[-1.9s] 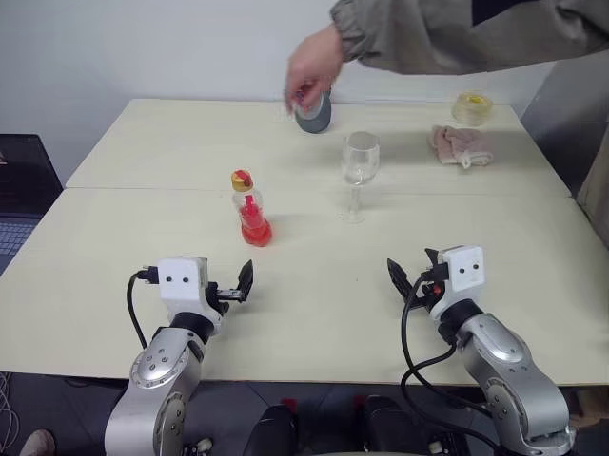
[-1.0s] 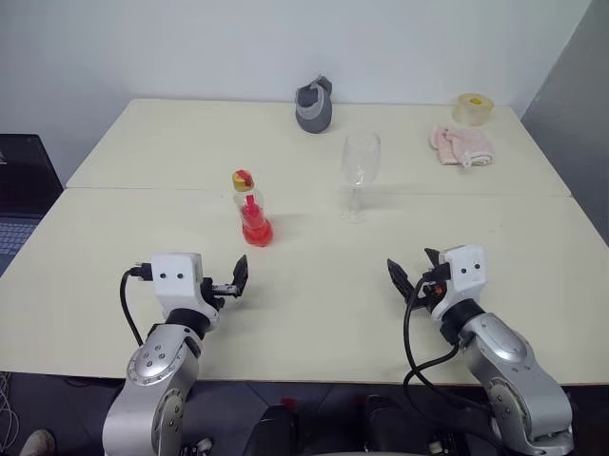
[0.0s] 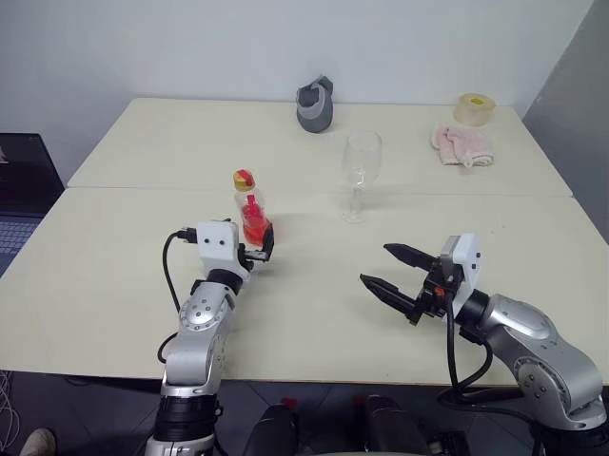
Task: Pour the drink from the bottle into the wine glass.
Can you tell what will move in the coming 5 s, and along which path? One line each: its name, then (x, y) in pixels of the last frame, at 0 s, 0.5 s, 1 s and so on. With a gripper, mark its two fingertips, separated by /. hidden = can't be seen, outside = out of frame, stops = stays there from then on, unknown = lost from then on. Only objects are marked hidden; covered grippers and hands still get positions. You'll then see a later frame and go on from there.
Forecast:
plastic bottle of red drink: (252, 213) (255, 212) (255, 212) (255, 208) (256, 212) (264, 211) (289, 215) (304, 217) (315, 221) (298, 256) (280, 229)
yellow bottle cap with red tape: (243, 180) (246, 179) (246, 179) (245, 174) (243, 179) (253, 176) (285, 178) (302, 179) (315, 181) (292, 206) (272, 183)
left gripper: (226, 220)/(271, 222) (234, 209)/(278, 210) (232, 201)/(275, 202) (231, 192)/(273, 193) (241, 196)/(267, 193) (256, 194)/(279, 195) (288, 197)/(310, 206) (311, 200)/(328, 210) (329, 204)/(343, 217) (317, 236)/(329, 249) (293, 209)/(307, 220)
right gripper: (360, 276)/(383, 245) (358, 278)/(381, 248) (360, 281)/(381, 251) (362, 280)/(385, 251) (363, 278)/(387, 249) (342, 247)/(367, 215) (308, 199)/(335, 167) (298, 186)/(315, 164) (288, 180)/(297, 163) (273, 215)/(268, 181) (310, 205)/(317, 158)

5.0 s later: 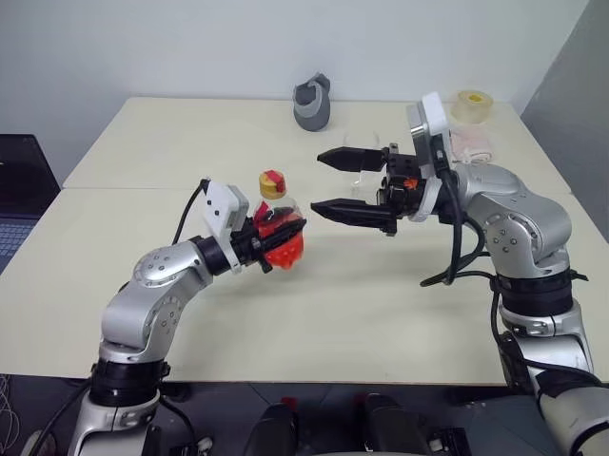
plastic bottle of red drink: (280, 229) (289, 226) (299, 222) (291, 226) (282, 230) (270, 232) (285, 224) (290, 221) (283, 223) stops
yellow bottle cap with red tape: (272, 183) (282, 181) (292, 178) (284, 180) (274, 184) (262, 184) (277, 180) (285, 178) (276, 179) (275, 178) (278, 174)
left gripper: (293, 209)/(307, 220) (300, 207)/(314, 217) (306, 204)/(322, 214) (303, 207)/(317, 217) (297, 211)/(310, 223) (287, 212)/(300, 223) (298, 206)/(312, 216) (302, 203)/(317, 214) (296, 204)/(309, 214) stops
right gripper: (310, 205)/(317, 158) (289, 198)/(305, 158) (268, 191)/(293, 159) (278, 188)/(293, 162) (289, 192)/(298, 162) (304, 192)/(309, 161) (276, 184)/(294, 153) (258, 180)/(281, 151) (305, 185)/(326, 158) (300, 187)/(317, 157) (266, 176)/(287, 143)

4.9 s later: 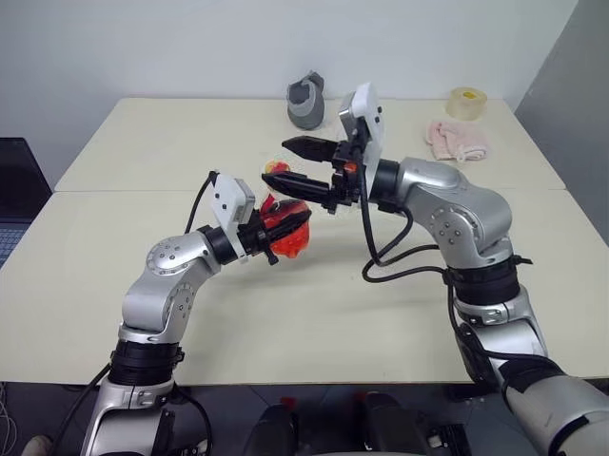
plastic bottle of red drink: (285, 219) (286, 220) (286, 221) (286, 221) (286, 221) (287, 221) (288, 222) (286, 224) (294, 220) (297, 218) (254, 203)
yellow bottle cap with red tape: (278, 174) (279, 176) (280, 178) (280, 177) (280, 176) (281, 175) (290, 166) (334, 182) (396, 236) (422, 260) hidden
left gripper: (300, 200)/(311, 211) (300, 202)/(312, 213) (301, 203)/(312, 213) (301, 202)/(313, 212) (301, 202)/(313, 212) (303, 203)/(314, 213) (305, 206)/(315, 217) (303, 209)/(312, 220) (310, 206)/(321, 215) (311, 203)/(324, 212) (260, 188)/(276, 193)
right gripper: (261, 176)/(282, 143) (287, 175)/(308, 143) (310, 179)/(330, 150) (288, 177)/(304, 152) (265, 176)/(278, 153) (258, 174)/(268, 156) (271, 162)/(277, 150) (317, 178)/(324, 166) (382, 221)/(393, 216) (400, 243)/(429, 239) (363, 246)/(392, 218)

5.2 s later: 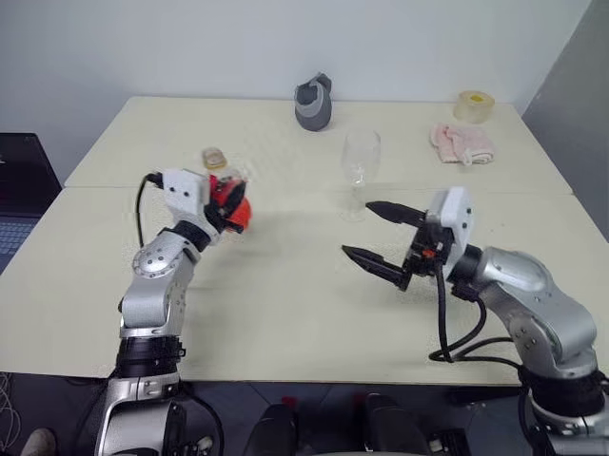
plastic bottle of red drink: (226, 193) (185, 190) (180, 203) stops
left gripper: (226, 179)/(245, 180) (178, 177)/(199, 176) (168, 191)/(195, 189) (159, 195)/(204, 194) (162, 217)/(208, 217) (194, 230)/(237, 234) (227, 231)/(266, 243) (250, 239)/(286, 261) (246, 243)/(284, 264) (245, 241)/(281, 262) (243, 239)/(280, 260)
right gripper: (342, 246)/(365, 204) (315, 238)/(338, 199) (312, 242)/(334, 204) (312, 237)/(335, 199) (314, 238)/(337, 201) (325, 243)/(350, 210) (336, 237)/(366, 213) (342, 225)/(375, 210) (332, 205)/(367, 193) (337, 195)/(370, 184) (345, 191)/(358, 186)

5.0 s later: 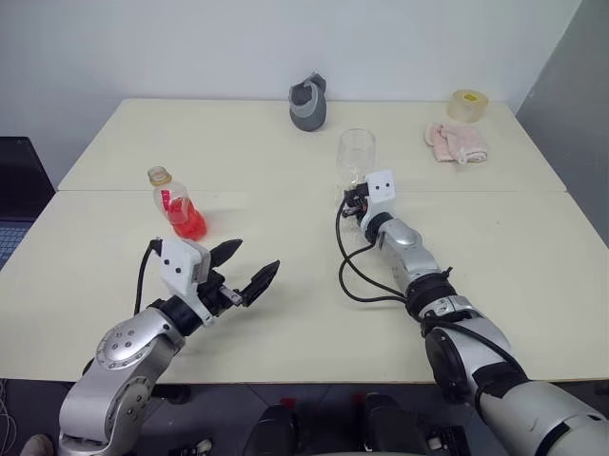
clear wine glass: (354, 175) (342, 177) (293, 198) (285, 212) stops
left gripper: (243, 239)/(280, 260) (238, 254)/(276, 274) (210, 291)/(251, 307) (207, 285)/(249, 300) (207, 276)/(250, 290) (157, 241)/(207, 243) (146, 215)/(196, 219) (150, 218)/(196, 217) (159, 213)/(203, 214) (164, 200)/(207, 200) (175, 194)/(199, 193)
right gripper: (345, 191)/(358, 186) (333, 196)/(345, 191) (284, 218)/(296, 213) (282, 232)/(294, 226) (293, 257)/(313, 231) (323, 275)/(340, 237) (327, 258)/(349, 226) (330, 253)/(353, 222) (333, 252)/(356, 222) stops

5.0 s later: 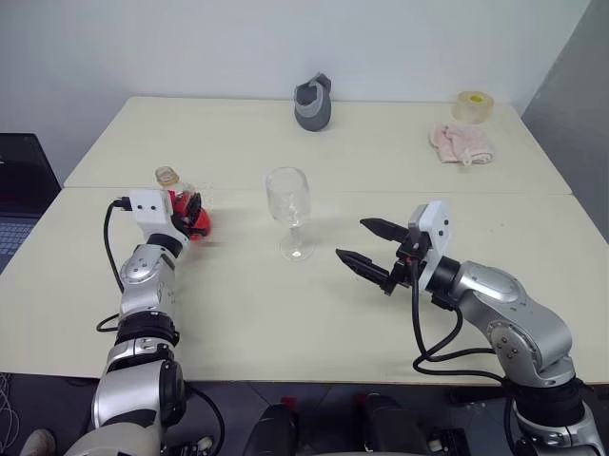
plastic bottle of red drink: (185, 205) (196, 191) (223, 147) (230, 138) (235, 143) (234, 152) (234, 146) (234, 141) (232, 139) (228, 137) (223, 130)
left gripper: (175, 194)/(199, 193) (189, 180)/(211, 181) (220, 140)/(243, 145) (225, 128)/(243, 147) (233, 129)/(244, 154) (242, 133)/(241, 159) (247, 127)/(238, 154) (251, 123)/(238, 149) (251, 123)/(237, 148) (250, 121)/(235, 146) (245, 116)/(230, 141)
right gripper: (336, 250)/(360, 220) (334, 237)/(359, 210) (318, 213)/(343, 184) (295, 194)/(324, 167) (285, 182)/(316, 156) (285, 178)/(317, 152) stops

